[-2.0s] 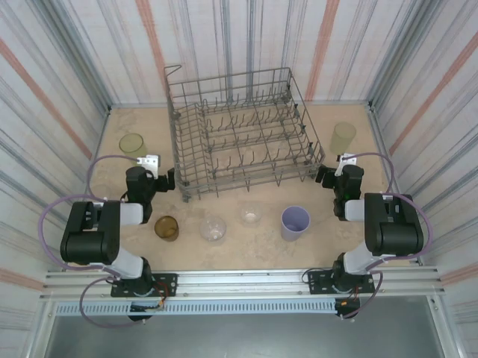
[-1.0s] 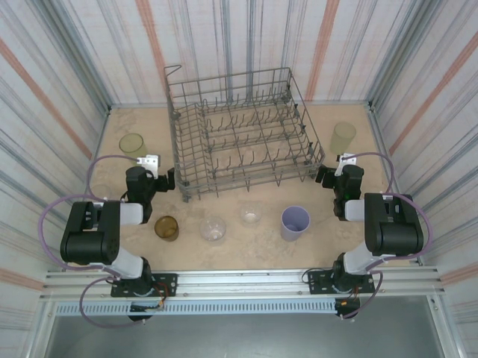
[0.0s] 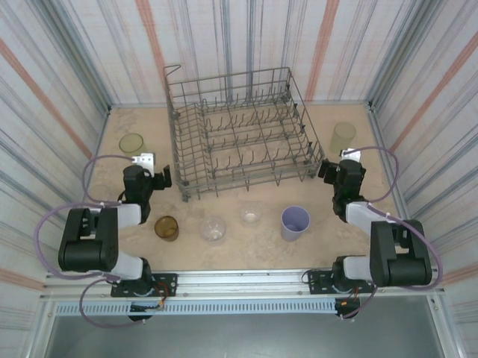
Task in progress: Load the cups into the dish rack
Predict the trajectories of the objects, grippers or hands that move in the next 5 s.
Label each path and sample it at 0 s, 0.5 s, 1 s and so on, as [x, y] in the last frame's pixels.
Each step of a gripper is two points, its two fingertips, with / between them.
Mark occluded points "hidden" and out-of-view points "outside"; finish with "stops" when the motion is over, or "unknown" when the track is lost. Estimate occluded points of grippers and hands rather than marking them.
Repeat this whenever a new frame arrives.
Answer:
robot's left gripper: [144, 167]/[168, 167] [131, 160]/[159, 157] [114, 156]/[143, 147] [127, 153]/[155, 144] [144, 148]/[171, 143] [142, 149]/[169, 147] stops
robot's right gripper: [326, 160]/[352, 165] [334, 150]/[360, 160] [329, 157]/[355, 166] [332, 151]/[359, 161] [329, 134]/[357, 143] [332, 131]/[360, 140] [325, 123]/[352, 132] [326, 117]/[348, 124] [327, 120]/[345, 125] [330, 127]/[339, 129] [332, 130]/[333, 130]

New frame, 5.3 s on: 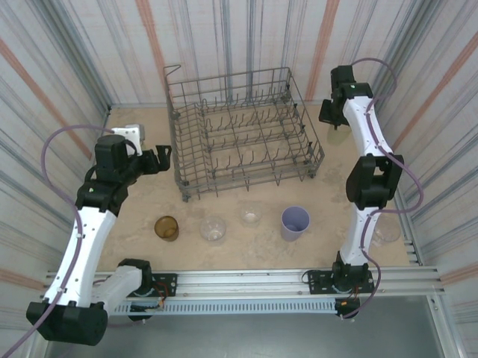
pale green frosted cup: [340, 129] [330, 125] [320, 122] [304, 116] [278, 109] [256, 103] [247, 105] [238, 108] [232, 108] stops
robot's left gripper: [142, 152]/[169, 149] [142, 152]/[168, 148] [154, 143]/[180, 139] [171, 131]/[195, 125] [183, 117]/[203, 107] [194, 113]/[212, 100] [201, 112]/[216, 96] [208, 113]/[221, 95] [212, 112]/[222, 94] [214, 106]/[220, 93] [212, 109]/[219, 96]
robot's right gripper: [331, 121]/[331, 121] [336, 109]/[336, 109] [328, 107]/[328, 108] [303, 109]/[303, 109] [279, 102]/[280, 102] [263, 97]/[263, 98] [251, 103]/[251, 103] [245, 105]/[245, 105] [241, 105]/[241, 105] [242, 104]/[242, 104] [239, 107]/[239, 108]

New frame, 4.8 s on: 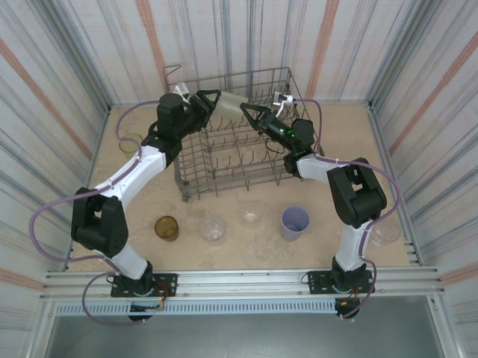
pale green frosted cup: [229, 107] [230, 109] [228, 106] [227, 99] [226, 100] [226, 101] [224, 107] [224, 111] [224, 115] [225, 120] [225, 124]
robot's left gripper: [214, 107]/[220, 94] [214, 109]/[220, 97] [211, 106]/[218, 95] [206, 90]/[215, 80] [211, 86]/[224, 80] [210, 88]/[226, 86] [212, 92]/[228, 93] [213, 100]/[228, 101] [214, 103]/[229, 105] [216, 103]/[231, 106] [220, 109]/[235, 113]
robot's right gripper: [241, 105]/[241, 105] [235, 108]/[236, 112] [235, 114]/[240, 120] [251, 116]/[262, 124] [264, 126]/[281, 134] [277, 129]/[295, 138] [279, 132]/[298, 140] [285, 129]/[303, 137] [286, 129]/[304, 138] [286, 131]/[304, 140] [286, 133]/[305, 142]

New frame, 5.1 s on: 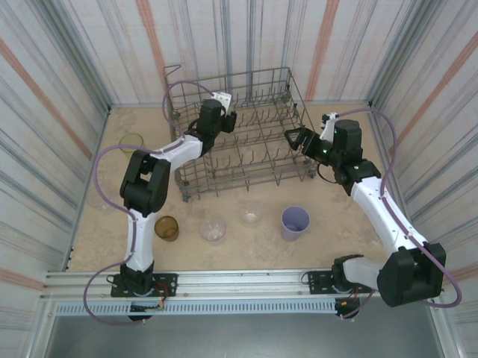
robot's left gripper: [219, 110]/[234, 114] [217, 114]/[236, 119] [207, 102]/[232, 106] [201, 105]/[229, 108] [195, 127]/[222, 129] [183, 142]/[211, 143] [176, 157]/[203, 159] [173, 166]/[200, 168] [174, 167]/[201, 169] [174, 172]/[200, 173] [174, 174]/[200, 174]
robot's right gripper: [286, 133]/[304, 142] [287, 133]/[306, 142] [289, 136]/[307, 145] [285, 145]/[304, 153] [284, 156]/[306, 163] [281, 174]/[305, 178] [271, 194]/[298, 196] [274, 206]/[296, 207] [276, 212]/[291, 214] [279, 216]/[286, 217] [285, 216]/[286, 216]

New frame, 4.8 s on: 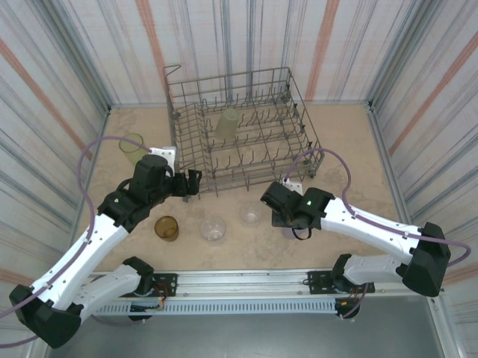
purple cup: [295, 222] [297, 218] [305, 207] [320, 195] [324, 176] [328, 156] [323, 139] [291, 130] [269, 122] [251, 109] [242, 107]
robot's left gripper: [174, 173]/[200, 174] [176, 173]/[202, 173] [178, 173]/[205, 173] [178, 172]/[205, 173] [179, 168]/[205, 169] [179, 168]/[206, 169] [186, 156]/[212, 157] [194, 144]/[220, 144] [187, 135]/[208, 124] [199, 127]/[214, 108] [206, 119]/[215, 97]
robot's right gripper: [284, 216]/[284, 216] [287, 214]/[288, 214] [296, 204]/[297, 204] [314, 193]/[315, 193] [330, 173]/[331, 173] [333, 153]/[333, 154] [316, 135]/[317, 135] [290, 123]/[291, 123] [274, 116]/[274, 116] [260, 103]/[261, 104] [256, 103]/[256, 103]

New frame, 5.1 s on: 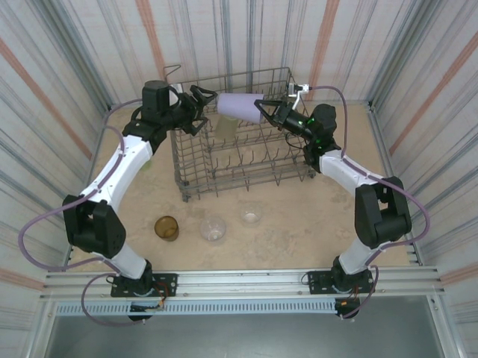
purple cup: [240, 107] [237, 109] [232, 107] [228, 106] [227, 107] [226, 106] [225, 102] [222, 105] [228, 112] [228, 119] [228, 123]
robot's left gripper: [207, 118]/[215, 95] [211, 116]/[217, 92] [213, 116]/[218, 92] [213, 112]/[216, 95] [213, 114]/[216, 97] [213, 107]/[216, 91] [208, 104]/[214, 90] [202, 102]/[212, 91] [209, 108]/[223, 101] [211, 108]/[228, 106] [211, 112]/[229, 113]
robot's right gripper: [256, 102]/[256, 102] [253, 104]/[253, 104] [245, 102]/[245, 102] [243, 102]/[243, 102] [243, 100]/[242, 104] [248, 103]/[251, 110] [260, 120]/[272, 127] [273, 139]/[291, 145] [280, 151]/[301, 157] [284, 155]/[306, 161] [284, 158]/[306, 164]

